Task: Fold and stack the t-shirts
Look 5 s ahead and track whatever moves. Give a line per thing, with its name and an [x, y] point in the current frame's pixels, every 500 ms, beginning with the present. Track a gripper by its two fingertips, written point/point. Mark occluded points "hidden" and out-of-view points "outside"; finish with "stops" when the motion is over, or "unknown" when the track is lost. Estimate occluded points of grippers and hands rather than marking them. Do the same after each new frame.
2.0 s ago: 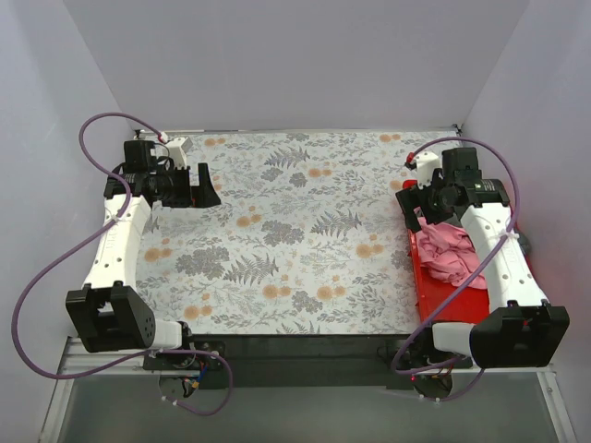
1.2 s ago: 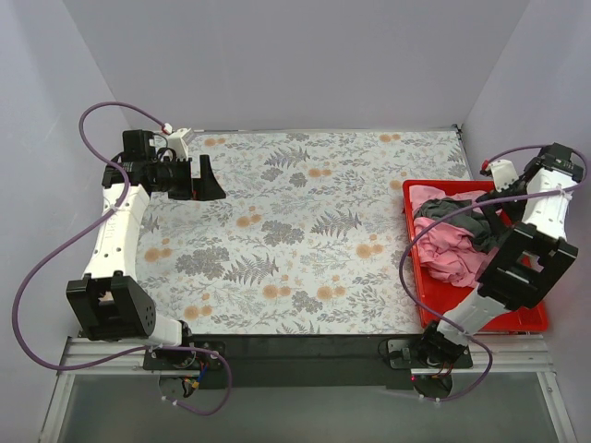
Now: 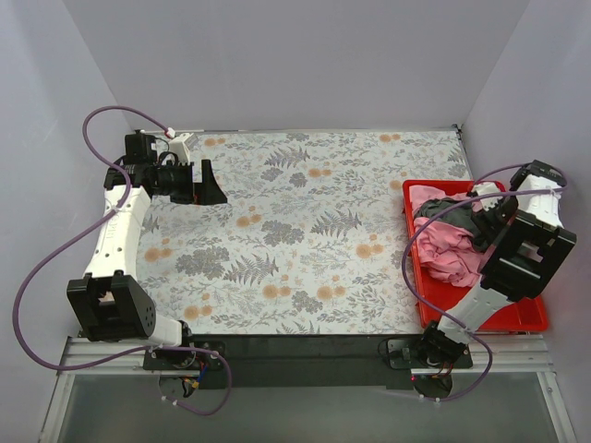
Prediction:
dark grey t-shirt: [466, 221] [468, 221] [487, 172] [388, 152] [275, 240] [269, 246] [269, 246] [267, 246] [292, 191] [306, 107] [242, 203]
robot's left gripper: [203, 198]/[228, 199] [206, 200]/[229, 201] [209, 188]/[231, 185] [184, 170]/[202, 160] [179, 175]/[199, 169] [210, 237]/[230, 238] [237, 233]/[255, 239] [263, 229]/[266, 230] [229, 125]/[231, 125] [197, 71]/[199, 72] [146, 167]/[170, 161]
robot's right gripper: [493, 252]/[508, 242] [506, 228]/[506, 228] [532, 101]/[532, 101] [451, 48]/[451, 48] [317, 152]/[334, 133] [332, 227]/[341, 221] [313, 242]/[321, 237] [310, 248]/[310, 247] [349, 145]/[349, 145] [359, 99]/[359, 99] [308, 202]/[316, 179]

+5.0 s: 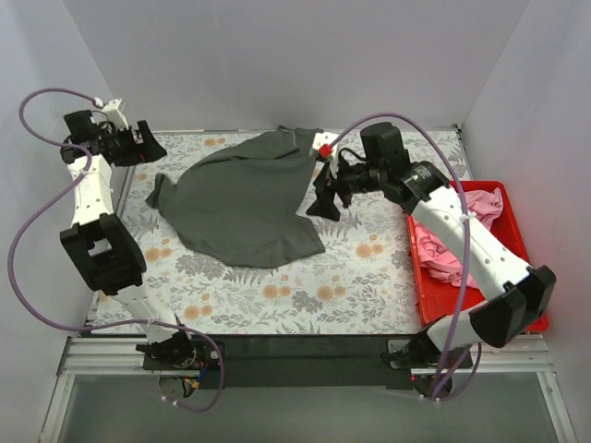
dark grey t-shirt: [242, 203] [236, 201] [236, 201] [235, 205] [236, 214] [239, 224] [252, 237] [260, 243] [260, 243] [263, 241] [274, 236]
robot's left gripper: [143, 155]/[167, 151] [198, 206]/[217, 205] [270, 226]/[289, 237] [293, 261]/[294, 263] [256, 284]/[257, 291] [209, 231]/[220, 237] [193, 235]/[208, 235] [196, 240]/[206, 240] [205, 227]/[217, 228] [201, 239]/[219, 241] [202, 243]/[205, 243]
robot's right gripper: [305, 213]/[312, 186] [296, 200]/[301, 192] [330, 180]/[338, 174] [349, 172]/[357, 167] [341, 179]/[352, 172] [323, 189]/[336, 181] [345, 189]/[345, 189] [365, 277]/[372, 271] [346, 195]/[354, 189] [344, 215]/[352, 210] [353, 206]/[353, 206]

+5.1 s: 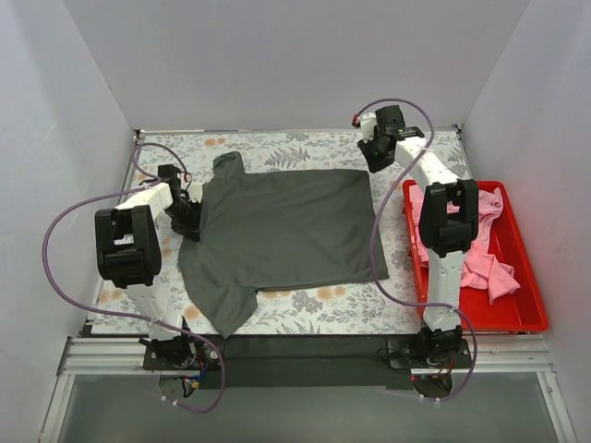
dark grey t-shirt: [275, 235] [270, 235] [270, 235] [265, 243] [265, 244] [265, 244] [264, 245] stops
robot's left gripper: [197, 239]/[198, 240] [190, 237]/[196, 238] [190, 208]/[204, 210] [196, 190]/[209, 191] [197, 196]/[211, 196] [197, 196]/[211, 196] [196, 198]/[211, 199] [197, 201]/[211, 202] [197, 202]/[211, 202] [197, 202]/[211, 203] [195, 158]/[209, 158]
robot's right gripper: [370, 170]/[374, 168] [363, 188]/[374, 180] [356, 236]/[362, 232] [348, 234]/[355, 228] [355, 194]/[364, 188] [359, 202]/[359, 202] [330, 250]/[333, 244] [336, 234]/[339, 231] [334, 245]/[339, 241] [338, 243]/[338, 243] [341, 218]/[341, 218]

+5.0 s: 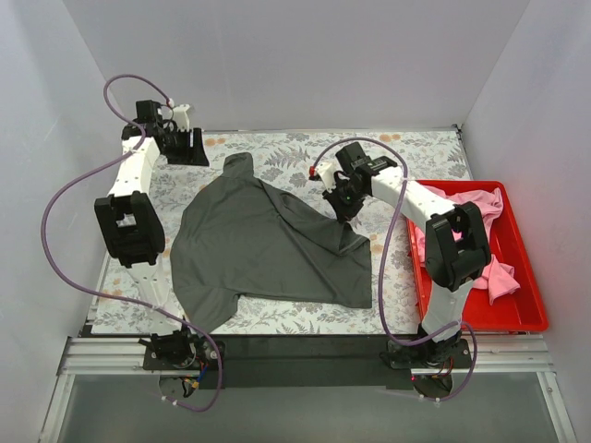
dark grey t-shirt: [260, 247] [264, 245] [265, 245] [267, 251] [269, 258] [272, 265] [274, 267] [274, 265] [275, 262] [277, 266] [277, 267]
robot's left gripper: [194, 164]/[209, 164] [204, 195]/[217, 194] [213, 172]/[229, 176] [243, 179]/[251, 181] [263, 227]/[276, 243] [248, 189]/[263, 200] [270, 193]/[284, 203] [276, 194]/[277, 195] [251, 190]/[253, 193] [230, 233]/[242, 252] [229, 218]/[239, 226]
robot's right gripper: [340, 220]/[340, 220] [358, 202]/[358, 202] [358, 210]/[358, 210] [360, 212]/[360, 212] [364, 218]/[364, 218] [377, 254]/[377, 254] [376, 253]/[376, 253] [374, 250]/[374, 250] [370, 219]/[370, 219] [380, 241]/[380, 241] [379, 243]/[379, 243]

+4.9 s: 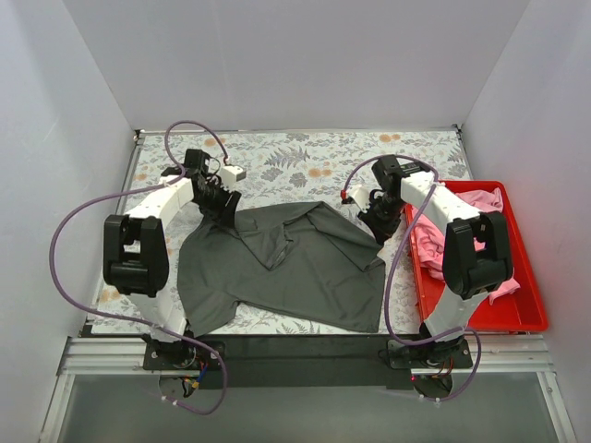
robot's left gripper: [224, 219]/[234, 226] [263, 240]/[273, 253] [270, 248]/[278, 257] [275, 243]/[276, 244] [288, 224]/[290, 226] [300, 207]/[301, 209] [293, 197]/[301, 206] [291, 220]/[291, 232] [297, 214]/[297, 226] [297, 219]/[297, 231] [297, 219]/[297, 221]

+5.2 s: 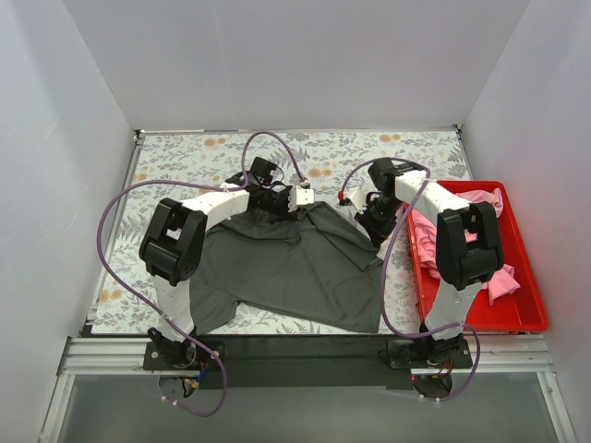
dark grey t-shirt: [277, 267] [278, 251] [271, 174] [269, 147] [271, 162] [274, 177] [273, 217] [265, 252] [265, 238] [268, 216] [267, 221]
robot's left gripper: [296, 218]/[296, 219] [230, 145]/[231, 146] [152, 73]/[154, 74] [204, 76]/[206, 78] [111, 28]/[114, 28] [59, 93]/[65, 95] [58, 77]/[63, 78] [159, 148]/[161, 149] [189, 150]/[190, 150] [200, 154]/[201, 155] [196, 161]/[198, 162]
robot's right gripper: [375, 246]/[375, 246] [374, 201]/[374, 201] [395, 90]/[395, 90] [383, 75]/[383, 75] [415, 37]/[415, 37] [517, 62]/[517, 62] [485, 63]/[485, 63] [362, 155]/[362, 155] [352, 156]/[352, 156] [355, 155]/[355, 155] [353, 165]/[353, 165]

